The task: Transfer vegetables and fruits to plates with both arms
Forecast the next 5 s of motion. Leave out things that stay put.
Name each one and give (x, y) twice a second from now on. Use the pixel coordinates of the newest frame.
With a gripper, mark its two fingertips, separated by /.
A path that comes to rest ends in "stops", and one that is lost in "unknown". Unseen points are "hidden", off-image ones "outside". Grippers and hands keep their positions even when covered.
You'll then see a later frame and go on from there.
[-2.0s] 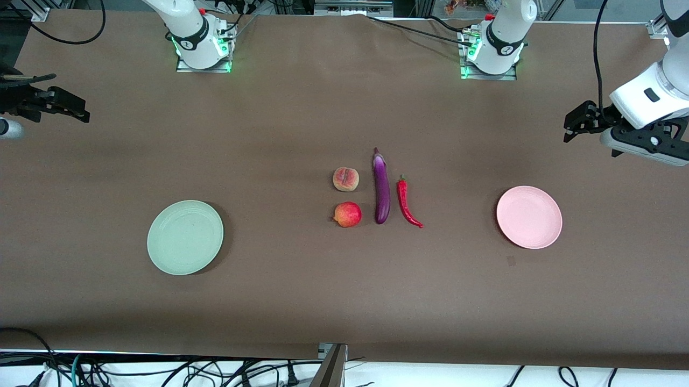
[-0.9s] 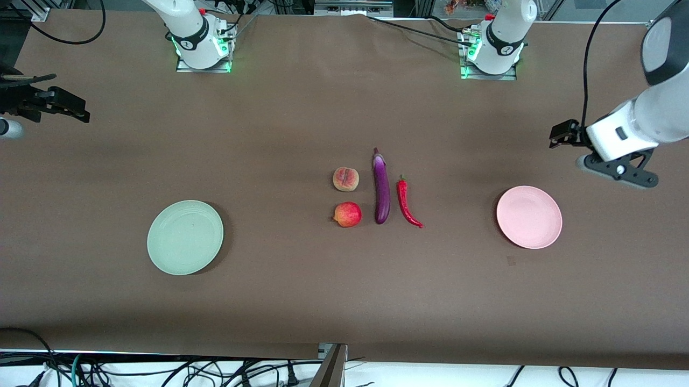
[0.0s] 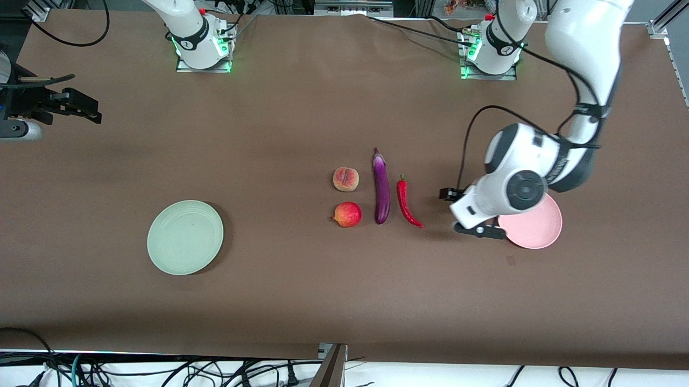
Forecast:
red chili pepper: (407, 203) (407, 203) (407, 203) hidden hidden (497, 213) hidden (517, 214) stops
yellow-pink peach: (346, 178) (346, 178) (346, 178) (346, 178) (346, 178) (346, 178) (346, 178) (346, 178) (346, 178) (332, 182) (270, 192)
robot's left gripper: (448, 197)/(478, 201) (406, 198)/(434, 199) (398, 202)/(425, 202) (399, 202)/(416, 202) (419, 201)/(424, 202) (496, 215)/(501, 217) (526, 215)/(531, 217) (516, 212)/(521, 215) (507, 209)/(530, 222) (488, 201)/(516, 212) (403, 196)/(431, 200)
robot's right gripper: (53, 121)/(97, 120) (65, 132)/(108, 131) (65, 140)/(107, 141) (164, 172)/(200, 179) (234, 190)/(265, 200) (290, 193)/(317, 204) (319, 184)/(346, 194) (332, 178)/(358, 188) (336, 175)/(360, 183) (332, 178)/(354, 186) (254, 188)/(280, 193)

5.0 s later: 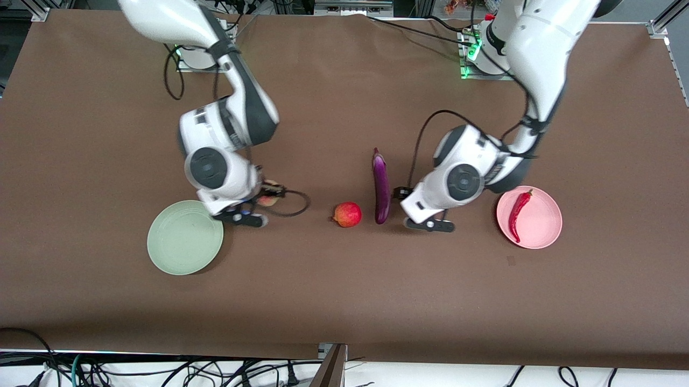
purple eggplant: (381, 187) (379, 187) (380, 187) (420, 181) (462, 176) (519, 180) hidden hidden (544, 210) stops
yellow-pink peach: (267, 192) (196, 209) (169, 218) (167, 224) (166, 229) hidden (163, 232) stops
robot's left gripper: (400, 196)/(429, 200) (374, 198)/(400, 196) (374, 198)/(394, 196) (386, 198)/(397, 196) (462, 188)/(474, 188) (512, 194)/(525, 198) (543, 214)/(554, 221) (529, 211)/(553, 227) (533, 206)/(566, 219) (558, 197)/(603, 203) (584, 169)/(631, 172)
robot's right gripper: (251, 189)/(277, 194) (181, 208)/(208, 210) (157, 216)/(182, 217) (149, 228)/(174, 229) (152, 230)/(182, 230) (210, 221)/(239, 226) (283, 208)/(311, 217) (324, 199)/(351, 210) (333, 203)/(359, 213) (333, 207)/(359, 216) (336, 211)/(358, 217)

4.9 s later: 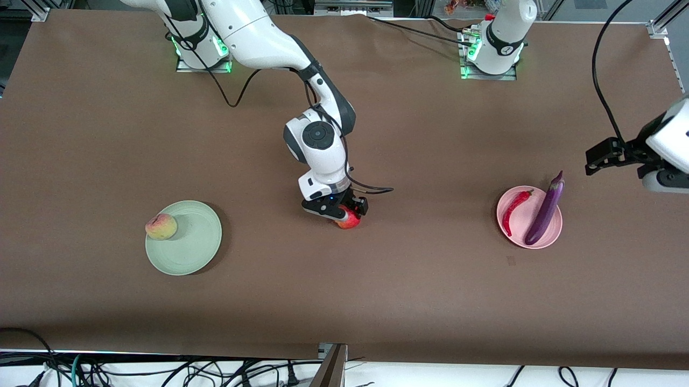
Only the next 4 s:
red pomegranate: (347, 216) (336, 221) (262, 230) (206, 224) (195, 223) stops
robot's left gripper: (586, 172)/(633, 174) (566, 140)/(609, 143) (564, 142)/(607, 145) stops
robot's right gripper: (336, 211)/(358, 217) (324, 215)/(347, 222) (245, 225)/(271, 228) (188, 223)/(214, 222) (178, 222)/(202, 221) (170, 222)/(200, 220) (120, 198)/(154, 196) (58, 142)/(100, 140) (34, 107)/(80, 105)

